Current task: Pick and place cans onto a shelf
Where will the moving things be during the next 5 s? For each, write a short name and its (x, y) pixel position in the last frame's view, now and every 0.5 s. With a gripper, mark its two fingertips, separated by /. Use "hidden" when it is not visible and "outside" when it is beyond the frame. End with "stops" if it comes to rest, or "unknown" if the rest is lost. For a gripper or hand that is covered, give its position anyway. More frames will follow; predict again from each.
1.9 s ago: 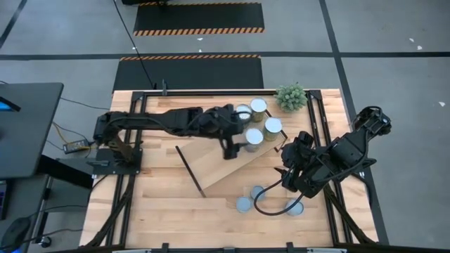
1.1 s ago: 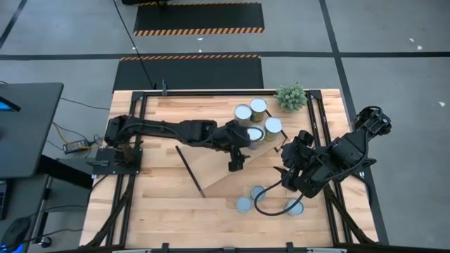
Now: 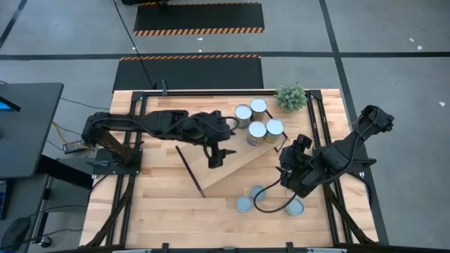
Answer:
robot's left gripper: (234, 134)/(235, 151) (229, 129)/(231, 145) (228, 127)/(230, 143) (229, 131)/(230, 147) (226, 139)/(226, 156) (227, 140)/(227, 156) (220, 160)/(218, 176) (220, 160)/(218, 177) (220, 160)/(218, 177) (219, 158)/(217, 175) (215, 140)/(212, 157)
robot's right gripper: (276, 167)/(283, 149) (274, 158)/(279, 142) (271, 153)/(276, 136) (272, 159)/(277, 142) (284, 188)/(286, 171) (285, 199)/(288, 182) (284, 215)/(283, 197) (290, 219)/(286, 201) (292, 216)/(290, 198) (292, 213)/(289, 197) (285, 211)/(283, 197)

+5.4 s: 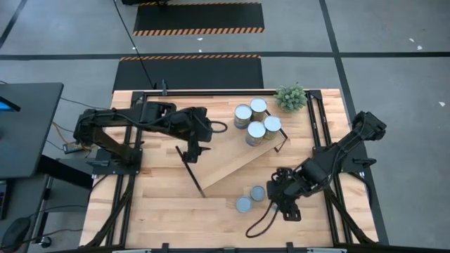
short can with teal label: (279, 202) (261, 192) (239, 175) (231, 155) hidden (236, 145) hidden hidden hidden hidden hidden
robot's left gripper: (213, 132)/(210, 148) (205, 131)/(204, 142) (195, 128)/(195, 136) (188, 125)/(188, 132) stops
robot's right gripper: (279, 209)/(277, 194) (263, 199)/(262, 183) (243, 183)/(242, 166) (231, 158)/(231, 142) (235, 162)/(233, 147) (236, 157)/(234, 139) (238, 154)/(236, 135) (225, 154)/(222, 135) (232, 151)/(230, 132) (235, 149)/(235, 130) (233, 161)/(231, 141)

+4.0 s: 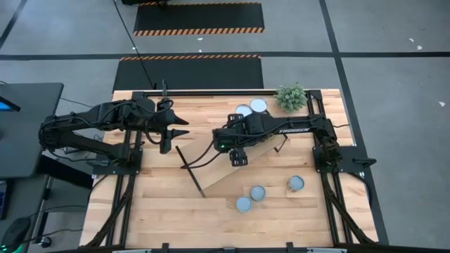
robot's right gripper: (232, 151)/(230, 132) (235, 149)/(235, 130) (233, 161)/(231, 141) (248, 172)/(246, 153) (263, 184)/(264, 167) (285, 189)/(287, 173) (298, 191)/(300, 173) (301, 195)/(304, 178) (292, 190)/(294, 175) (285, 196)/(285, 183) (260, 191)/(261, 176)

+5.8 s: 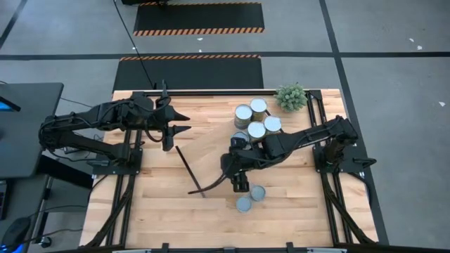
robot's right gripper: (227, 177)/(226, 161) (221, 171)/(219, 156) (222, 172)/(219, 156) (223, 166)/(219, 148) (220, 163)/(217, 143) (234, 174)/(230, 154) (251, 194)/(248, 174) (257, 203)/(254, 185) (253, 209)/(246, 191) (245, 213)/(238, 195) (245, 211)/(238, 194)

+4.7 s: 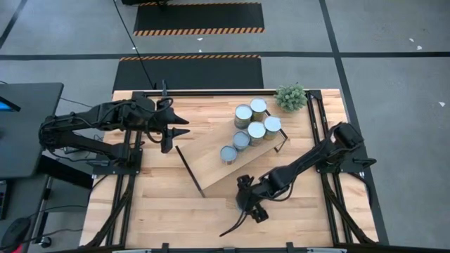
short can with teal label: (240, 142) (240, 142) (240, 142) (240, 142) (240, 142) (240, 142) (240, 142) (242, 143) (242, 144) (243, 145) (247, 148)
short can with reddish label: (243, 204) hidden (243, 193) (235, 167) (230, 145) (225, 124) (221, 127) (224, 130) (223, 129) (225, 130) (228, 132)
robot's left gripper: (189, 123)/(190, 130) (188, 123)/(189, 131) (188, 123)/(189, 131) (189, 123)/(189, 130) (196, 127)/(197, 137) (205, 127)/(206, 144) (205, 126)/(206, 142) (199, 129)/(201, 145) (181, 116)/(185, 131) (179, 113)/(183, 128) (177, 112)/(181, 127)
robot's right gripper: (245, 214)/(238, 196) (245, 211)/(239, 196) (246, 206)/(241, 191) (235, 180)/(232, 164) (225, 145)/(226, 129) (223, 130)/(226, 114) (219, 134)/(220, 119) (221, 137)/(222, 123) (220, 136)/(221, 121) (223, 138)/(224, 123) (225, 137)/(225, 123)

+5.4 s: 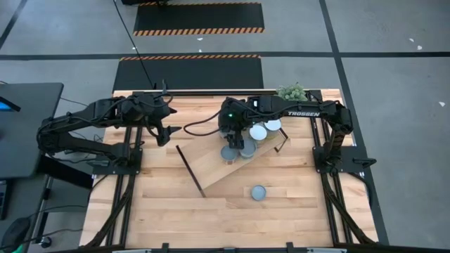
robot's right gripper: (225, 136)/(225, 122) (227, 137)/(227, 122) (227, 139)/(228, 123) (227, 139)/(226, 123) (220, 120)/(223, 103) (229, 97)/(236, 86) (237, 99)/(244, 90) (239, 101)/(246, 92) (239, 103)/(244, 93) (234, 106)/(239, 95) (235, 109)/(239, 98)

